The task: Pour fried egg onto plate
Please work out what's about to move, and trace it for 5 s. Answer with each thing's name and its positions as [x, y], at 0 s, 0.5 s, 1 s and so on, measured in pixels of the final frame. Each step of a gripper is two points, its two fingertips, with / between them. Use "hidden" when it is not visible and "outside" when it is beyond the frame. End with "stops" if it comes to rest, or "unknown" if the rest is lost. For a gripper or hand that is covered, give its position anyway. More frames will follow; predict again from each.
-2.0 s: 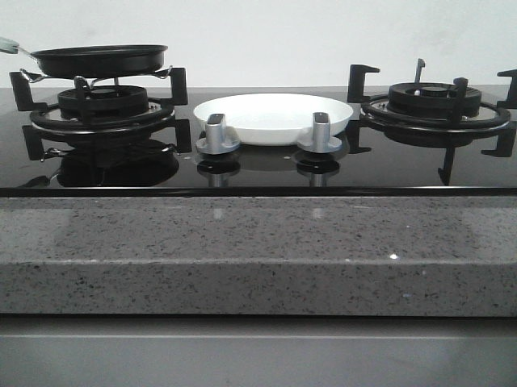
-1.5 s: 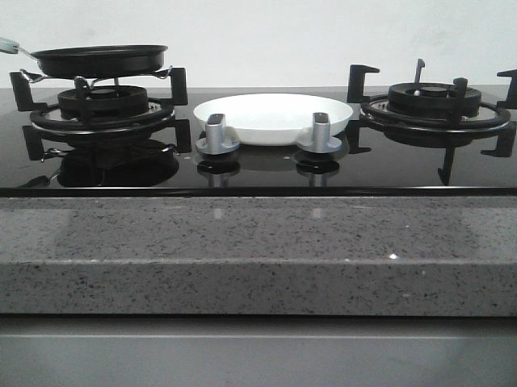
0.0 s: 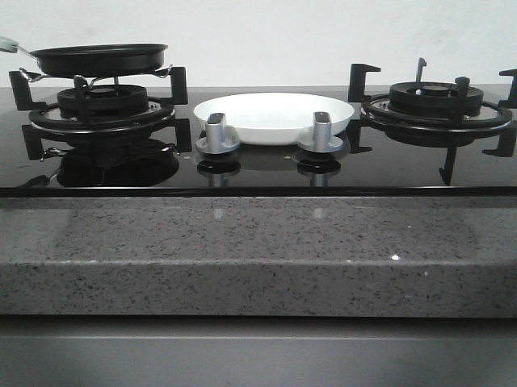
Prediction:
white plate: [273, 118] [273, 118] [273, 118] [273, 118] [273, 118] [273, 118] [273, 117] [274, 115] [285, 88] [274, 70] [261, 82]
robot's right gripper: outside outside outside outside [366, 9]/[392, 8] [333, 71]/[354, 69] [329, 105]/[349, 102] [333, 101]/[335, 100] [341, 57]/[343, 56] [341, 24]/[343, 24] [334, 62]/[337, 62]

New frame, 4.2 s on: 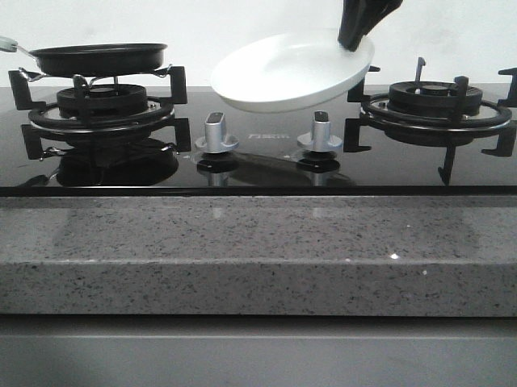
white plate: [292, 71] [261, 70] [260, 91] [260, 104] stops
black frying pan: [99, 60] [99, 60] [99, 60] [99, 60] [99, 60] [99, 60] [99, 60] [99, 59] [99, 58] [92, 32] [112, 11]
fried egg: hidden hidden hidden hidden hidden hidden hidden hidden hidden [90, 24] [112, 11]
robot's right gripper: [352, 41]/[354, 41] [335, 42]/[337, 42] [343, 67]/[346, 67] stops

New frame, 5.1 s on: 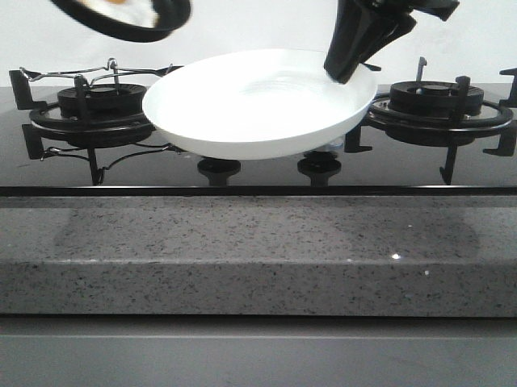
black frying pan: [118, 7] [178, 2] [206, 12] [210, 20] [204, 19] [198, 5] [212, 3] hidden hidden [95, 40] [88, 53]
fried egg: [118, 7] [176, 4] [212, 21] [213, 30] [206, 29] [221, 14] [246, 111] stops

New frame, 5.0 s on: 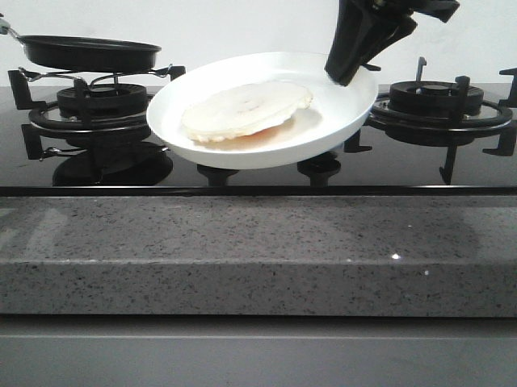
white plate: [262, 110] [262, 110] [262, 110] [262, 110] [262, 110] [262, 110] [262, 110] [277, 75] [286, 73] [284, 112] [281, 116]
fried egg: [246, 111] [246, 111] [246, 111] [246, 111] [246, 111] [246, 111] [246, 111] [259, 78] [267, 76] [265, 113] [263, 115]
robot's right gripper: [343, 68]/[345, 68] [343, 68]/[345, 68] [343, 68]/[345, 68] [343, 68]/[345, 68] [343, 68]/[345, 68] [343, 68]/[345, 68] [343, 68]/[345, 68] [349, 28]/[351, 28] [359, 72]/[361, 72] [353, 97]/[359, 100] [346, 49]/[357, 54]

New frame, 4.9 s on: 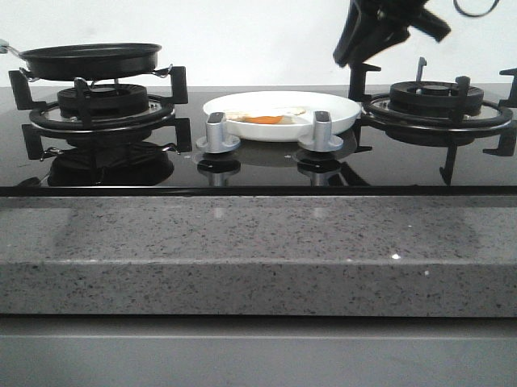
robot's right gripper: [345, 61]/[357, 66] [352, 40]/[352, 40] outside outside outside outside stops

